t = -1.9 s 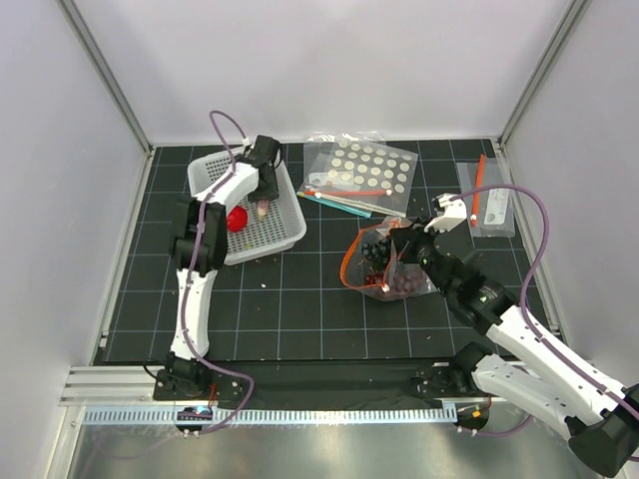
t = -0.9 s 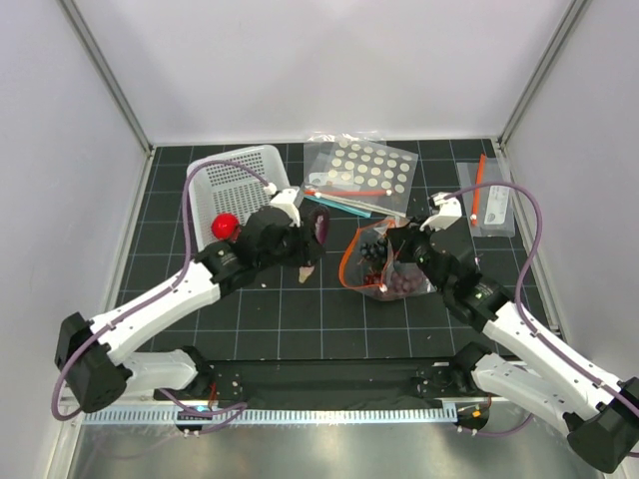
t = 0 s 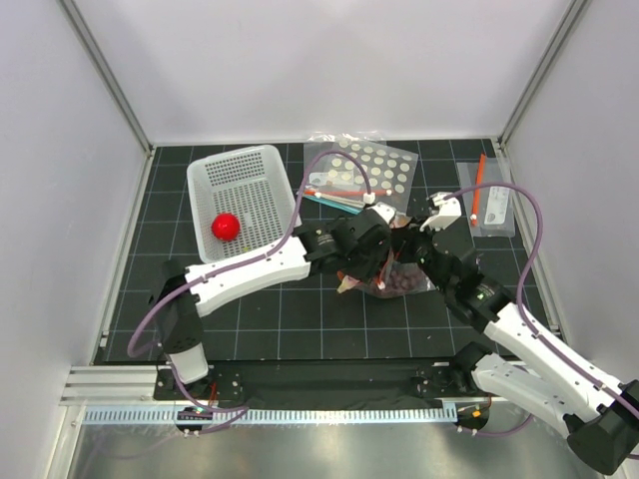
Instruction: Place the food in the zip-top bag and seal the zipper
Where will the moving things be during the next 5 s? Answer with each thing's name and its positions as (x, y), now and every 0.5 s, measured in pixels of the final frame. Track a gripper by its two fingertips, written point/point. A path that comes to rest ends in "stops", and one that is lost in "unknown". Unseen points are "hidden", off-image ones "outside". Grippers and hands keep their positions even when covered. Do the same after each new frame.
purple eggplant: (369, 262) (364, 249) (372, 252) (376, 259) (377, 264) stops
red apple: (226, 227) (226, 227) (226, 227) (226, 227) (226, 227) hidden (228, 226) (233, 226) (239, 225) (284, 224) (338, 246)
robot's left gripper: (358, 266)/(371, 272) (358, 251)/(371, 257) (373, 253)/(384, 259) (368, 256)/(393, 266) (347, 246)/(377, 259) (275, 192)/(315, 193) (230, 203)/(264, 198) (211, 225)/(243, 219) (226, 233)/(250, 226) (285, 220)/(310, 212) (327, 244)/(352, 252)

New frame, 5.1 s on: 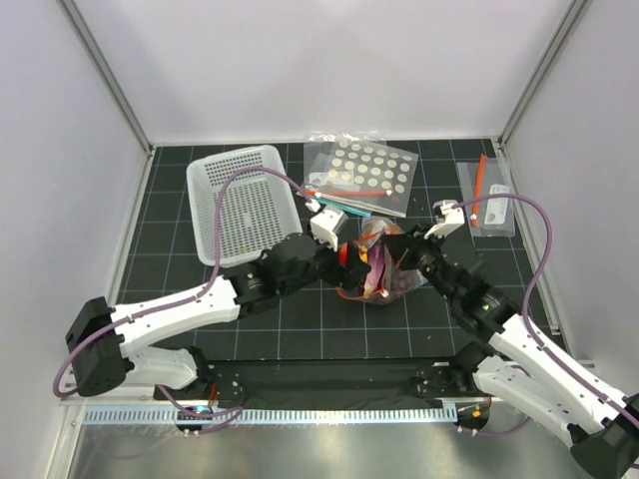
purple eggplant: (375, 265) (372, 269) (376, 267) (379, 266) (379, 268) (371, 270) (358, 275) (351, 273) (351, 272) stops
red apple: (352, 255) (361, 254) hidden hidden (346, 292) (341, 287) (330, 288) (321, 288) stops
clear zip-top bag with orange zipper, holding grapes: (380, 263) (374, 269) (379, 265) (383, 265) (380, 271) (372, 271) (361, 275) (348, 274) stops
robot's left gripper: (345, 252)/(369, 266) (351, 251)/(376, 266) (345, 249)/(372, 262) (342, 254)/(373, 267) (346, 256)/(376, 270) (339, 247)/(348, 250) (328, 247)/(328, 247) (319, 241)/(319, 241) (319, 245)/(319, 245) stops
robot's right gripper: (385, 236)/(385, 236) (371, 237)/(371, 237) (367, 238)/(367, 238) (377, 242)/(377, 242) (378, 241)/(378, 241) (376, 241)/(376, 241) (360, 246)/(378, 245) (347, 297)/(360, 287) (325, 330)/(339, 309) (334, 306)/(352, 290) (342, 298)/(343, 297)

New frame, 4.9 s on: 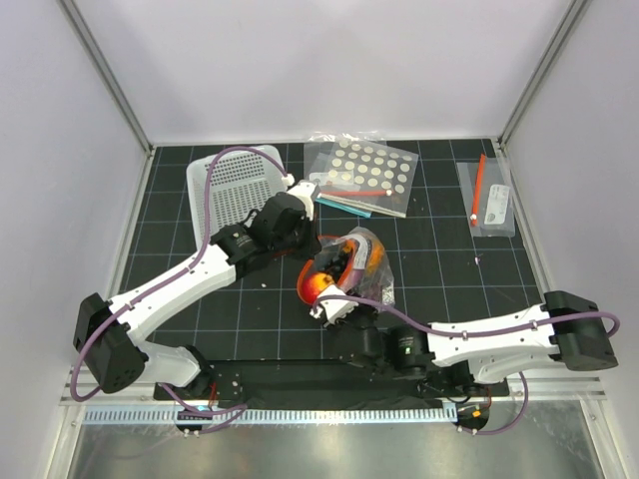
purple eggplant: (352, 269) (347, 264) (337, 262) (318, 261) (309, 261) (305, 253) (318, 252) (314, 249) (316, 249) (319, 253) (326, 260)
red apple: (319, 288) (324, 282) (326, 273) (308, 284) (302, 283) (308, 271) (313, 268) (311, 271) (313, 269) (320, 274) (326, 281)
clear zip-top bag with orange zipper, holding grapes: (349, 271) (344, 275) (329, 273) (312, 279) (302, 280) (298, 272) (311, 270) (306, 268) (308, 268) (313, 272) (318, 278)
robot's left gripper: (320, 247)/(321, 247) (309, 242)/(309, 242) (291, 230)/(291, 230) (284, 235)/(284, 235) (253, 237)/(253, 237) (294, 241)/(294, 241) (275, 223)/(275, 223) (277, 225)/(277, 225) (276, 225)/(276, 225) (248, 227)/(278, 227) (279, 221)/(312, 234)
robot's right gripper: (336, 302)/(348, 292) (359, 297)/(359, 296) (365, 301)/(366, 300) (345, 313)/(346, 312) (304, 330)/(305, 329) (351, 291)/(352, 291) (342, 297)/(359, 281) (327, 320)/(346, 295) (338, 292)/(339, 291) (346, 294)/(348, 293) (355, 298)/(357, 296)

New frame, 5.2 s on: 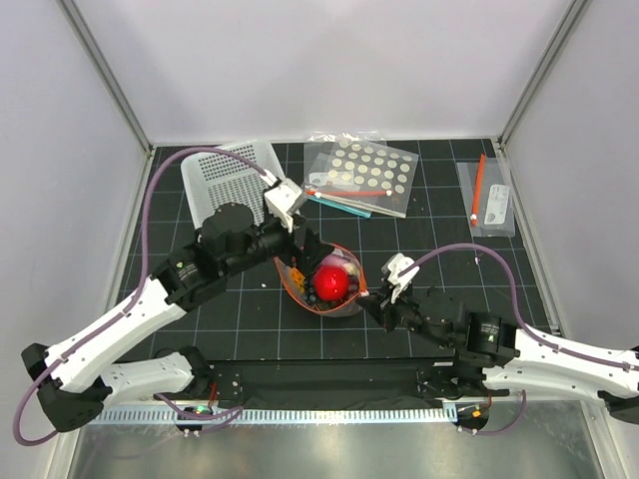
purple eggplant: (332, 262) (331, 264) (332, 265) (334, 266) (336, 267) (336, 270) (335, 271) (336, 268) (347, 269) (346, 279) (344, 287)
red apple: (330, 282) (329, 283) (330, 285) (333, 286) (335, 287) (335, 292) (334, 293) (333, 286) (346, 289) (349, 303) (348, 312)
clear zip-top bag with orange zipper, holding grapes: (321, 279) (321, 279) (323, 280) (326, 281) (328, 282) (328, 284) (327, 284) (327, 283) (336, 289) (336, 301) (335, 308)
robot's left gripper: (308, 221)/(335, 247) (361, 252)/(364, 268) (364, 272)/(365, 279) (362, 284)/(362, 284) (342, 266)/(346, 302) (348, 254)/(352, 290) (344, 241)/(351, 278) (355, 251)/(355, 252) (351, 264)/(351, 264) (350, 269)/(350, 269) (349, 269)/(349, 269)
robot's right gripper: (359, 297)/(360, 295) (360, 296)/(362, 295) (361, 298)/(362, 297) (359, 301)/(360, 299) (359, 304)/(360, 302) (355, 308)/(357, 307) (355, 308)/(357, 307) (358, 302)/(360, 301) (374, 292)/(378, 288) (366, 290)/(383, 276) (354, 298)/(364, 288)

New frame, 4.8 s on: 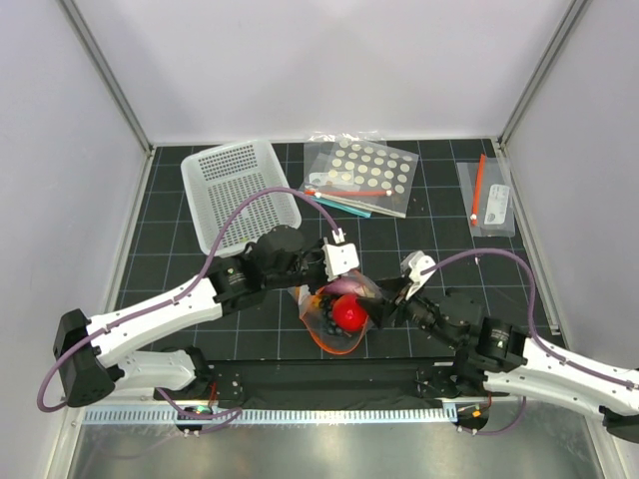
purple eggplant: (344, 286) (342, 288) (340, 287) (340, 283) (343, 276) (347, 274) (348, 274) (348, 274) (347, 274) (347, 271) (347, 268)
red apple: (349, 312) (345, 312) (341, 310) (338, 308) (331, 291) (335, 284) (335, 282) (334, 280) (333, 278) (334, 274) (334, 271)
clear zip-top bag with orange zipper, holding grapes: (335, 309) (333, 304) (331, 300) (330, 300) (334, 292) (338, 290) (338, 290) (342, 289) (340, 287) (338, 282) (338, 279)
robot's left gripper: (349, 269)/(349, 269) (349, 270)/(350, 271) (354, 280)/(357, 313) (354, 313)/(354, 340) (344, 308)/(344, 308) (337, 296)/(337, 296) (337, 294)/(337, 295) (333, 289)/(333, 289) (335, 288)/(335, 289) (335, 286)/(335, 286) (333, 278)/(333, 278)
robot's right gripper: (357, 299)/(374, 282) (359, 289)/(359, 289) (365, 281)/(365, 281) (365, 282)/(365, 282) (357, 290)/(357, 290) (341, 316)/(355, 290) (343, 328)/(357, 296) (339, 324)/(349, 305) (341, 324)/(358, 293) (335, 322)/(353, 290) (348, 314)/(368, 286)

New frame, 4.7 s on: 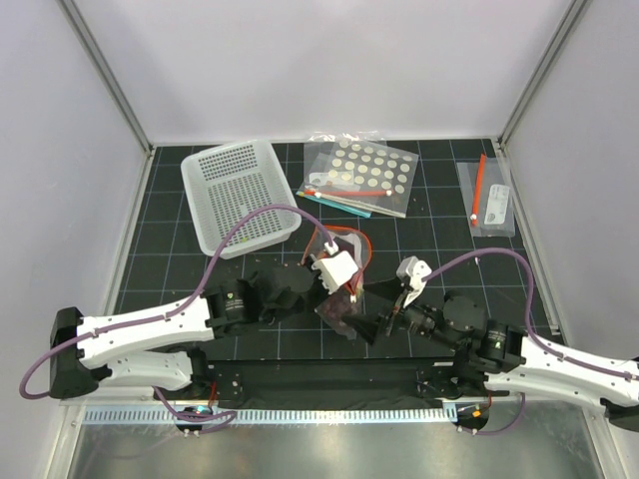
purple eggplant: (347, 268) (347, 268) (347, 268) (347, 271) (345, 274) (342, 280) stops
clear zip-top bag with orange zipper, holding grapes: (338, 279) (338, 279) (338, 279) (338, 282) (335, 286) (334, 292) (333, 294) stops
robot's left gripper: (334, 278)/(334, 278) (333, 277)/(333, 277) (336, 282)/(336, 282) (341, 288)/(341, 288) (335, 282)/(341, 306) (366, 291)/(361, 319) (362, 305)/(355, 327) (365, 302)/(356, 328) (366, 309)/(360, 328) (363, 320)/(363, 321) (363, 302)/(363, 303)
robot's right gripper: (342, 316)/(361, 287) (350, 317)/(364, 294) (341, 316)/(347, 307) (354, 305)/(354, 305) (355, 309)/(355, 309) (351, 319)/(351, 319) (351, 321)/(351, 321) (350, 323)/(350, 323) (350, 324)/(350, 324) (351, 324)/(351, 324) (363, 313)/(363, 313)

